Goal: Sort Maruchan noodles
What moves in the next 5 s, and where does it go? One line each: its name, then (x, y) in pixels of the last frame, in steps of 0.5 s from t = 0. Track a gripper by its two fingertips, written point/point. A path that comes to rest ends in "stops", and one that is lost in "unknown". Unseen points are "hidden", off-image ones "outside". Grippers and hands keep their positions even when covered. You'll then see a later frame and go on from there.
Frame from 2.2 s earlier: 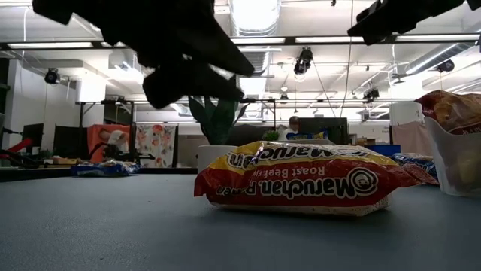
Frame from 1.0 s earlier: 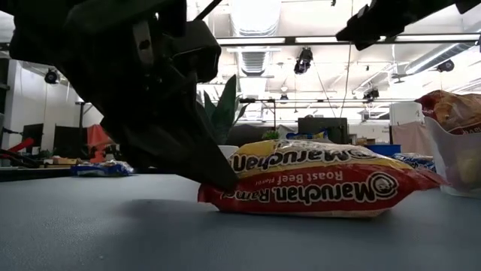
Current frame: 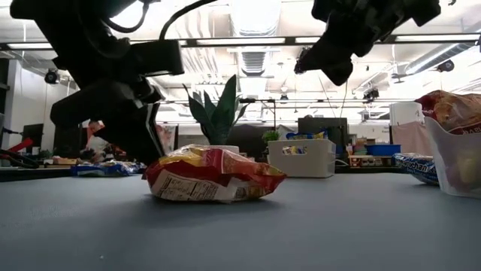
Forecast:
red Maruchan ramen packet: (213, 175) (213, 175) (205, 176) (192, 177) (188, 178) (188, 178) (186, 178) (186, 178) (185, 177) (183, 175) (181, 172)
robot's left gripper: (164, 163)/(163, 165) (152, 138)/(145, 140) (186, 143)/(186, 143) (158, 189)/(158, 189) (145, 210)/(145, 210) (152, 193)/(152, 193) (176, 120)/(176, 120) (170, 159)/(170, 159) (159, 190)/(159, 190) (155, 193)/(155, 193) (155, 193)/(155, 193)
robot's right gripper: (299, 67)/(299, 67) (284, 92)/(284, 92) (241, 132)/(241, 132) (235, 139)/(237, 141) (223, 124)/(238, 146) (218, 144)/(242, 169) (226, 112)/(247, 143) (238, 127)/(262, 159) (232, 131)/(257, 166) (214, 147)/(239, 186) (189, 130)/(207, 177)

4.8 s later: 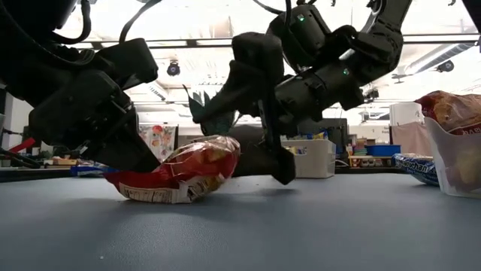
red Maruchan ramen packet: (181, 172) (182, 171) (191, 161) (239, 124) (334, 62) (428, 0) (434, 0) hidden hidden hidden (368, 0)
robot's left gripper: (155, 193)/(155, 193) (156, 192)/(156, 192) (160, 184)/(160, 184) (156, 148)/(156, 148) (200, 2)/(200, 2) outside outside outside outside outside outside
robot's right gripper: (193, 125)/(213, 176) (192, 139)/(205, 173) (195, 143)/(204, 165) (209, 90)/(212, 111) outside/(283, 13) outside outside outside outside outside outside

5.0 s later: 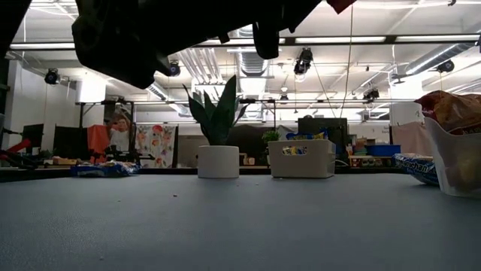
red Maruchan ramen packet: (368, 0) (375, 4) (382, 8) (401, 19) (409, 11) (411, 8) (413, 11) (420, 11) (432, 4) hidden hidden
robot's left gripper: outside outside (346, 18)/(354, 9) (368, 32)/(378, 25) (376, 21)/(387, 14) (379, 13)/(390, 5) (380, 12)/(391, 4) (374, 15)/outside (369, 9)/outside (344, 11)/outside (335, 4)/outside

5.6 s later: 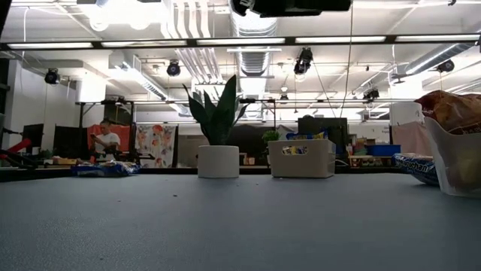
blue Maruchan ramen packet: (439, 170) (439, 170) (439, 170) (439, 170) (439, 170) (439, 170) (439, 170) (439, 170) (439, 170) (414, 171) (394, 171)
robot's left gripper: (317, 9)/(342, 5) (304, 7)/(325, 8) (263, 5)/outside outside outside outside outside (211, 17)/(217, 12) (194, 42)/(200, 42) (190, 39)/(196, 37) (193, 37)/(199, 33)
robot's right gripper: outside outside outside outside outside outside outside/(441, 1) (395, 71)/(395, 71) (422, 128)/(422, 128) (404, 162)/(404, 163) (339, 89)/(339, 89)

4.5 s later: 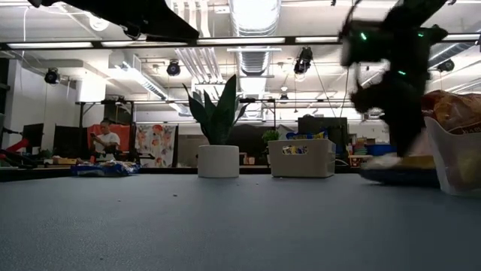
blue Maruchan ramen packet: (414, 171) (394, 171) (370, 171) (337, 171) (325, 172) (325, 172) (325, 172) (325, 172) (321, 170) (316, 166) (310, 163)
robot's left gripper: (190, 39)/(196, 37) (193, 37)/(199, 33) (196, 40)/(203, 36) (198, 39)/(203, 34) (218, 63)/(222, 57) (277, 101)/(289, 100) (294, 130)/(298, 130) (287, 152)/(288, 152) (276, 170)/(276, 170) (273, 185)/(273, 185) (272, 186)/(272, 186)
robot's right gripper: (404, 162)/(404, 163) (339, 89)/(339, 89) (399, 164)/(399, 164) (292, 112)/(292, 112) (320, 107)/(320, 107) (338, 133)/(338, 133) (340, 136)/(342, 139) (340, 138)/(357, 151) (331, 154)/(350, 168) (321, 150)/(340, 167) (297, 146)/(311, 165)

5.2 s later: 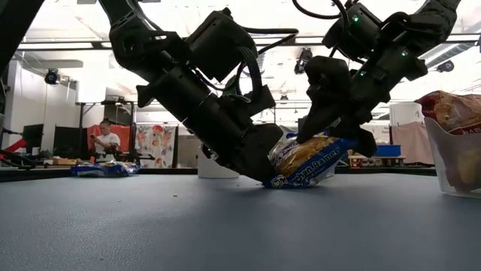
blue Maruchan ramen packet: (308, 161) (307, 161) (302, 153) (297, 123) (292, 93) (300, 112) (295, 129) (295, 141) (295, 143) (296, 146) (296, 148)
robot's left gripper: (272, 186)/(272, 186) (273, 178)/(273, 179) (267, 146)/(269, 147) (240, 69)/(240, 68) (221, 23)/(221, 19) (210, 23)/(211, 19) stops
robot's right gripper: (298, 144)/(309, 160) (300, 148)/(305, 155) (299, 135)/(302, 139) (291, 92)/(292, 97) (289, 67)/(291, 70) (300, 102)/(301, 102) (293, 122)/(294, 121) (293, 133)/(294, 132) (303, 138)/(304, 136) (307, 134)/(306, 131) (312, 118)/(311, 114)

